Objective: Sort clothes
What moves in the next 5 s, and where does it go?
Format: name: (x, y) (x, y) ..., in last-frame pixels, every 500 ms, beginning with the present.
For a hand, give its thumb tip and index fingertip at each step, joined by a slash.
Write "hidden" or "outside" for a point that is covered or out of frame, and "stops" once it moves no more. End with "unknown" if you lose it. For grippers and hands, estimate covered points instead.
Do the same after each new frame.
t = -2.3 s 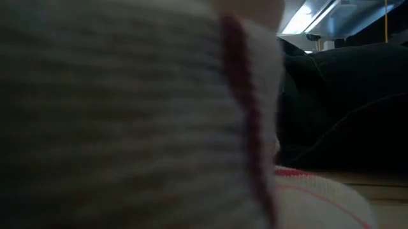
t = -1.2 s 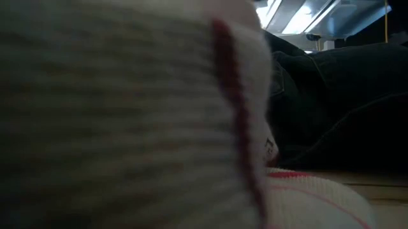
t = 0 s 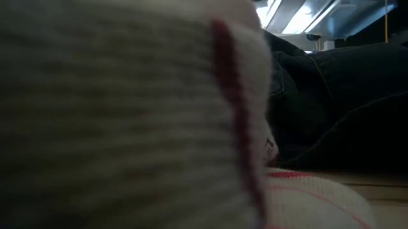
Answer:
human hand: (236, 45)/(207, 48) (236, 45)/(207, 48) (236, 45)/(207, 48) (236, 45)/(207, 48) (236, 45)/(207, 48) (236, 45)/(207, 48) (236, 45)/(207, 48) (235, 43)/(207, 46) (234, 40)/(207, 43) (235, 40)/(209, 42) (246, 46)/(218, 44)

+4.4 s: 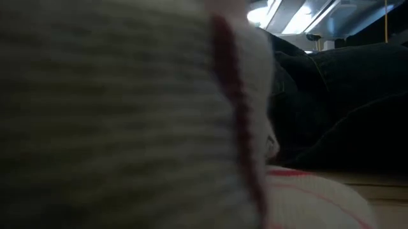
human hand: (233, 38)/(207, 41) (244, 45)/(216, 44) (245, 40)/(219, 38) (241, 31)/(218, 29) outside outside outside outside outside outside outside

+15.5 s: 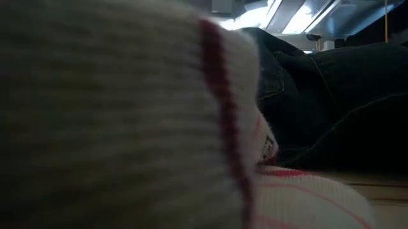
white sock with red trim: (145, 122) (145, 122) (144, 121) (144, 121) (144, 121) (144, 121) (141, 121) (139, 122) (140, 122) (188, 116) (163, 120)
yellow cloth: hidden (279, 107) (274, 110) (271, 111) (271, 111) (270, 111) (257, 133) hidden hidden hidden hidden

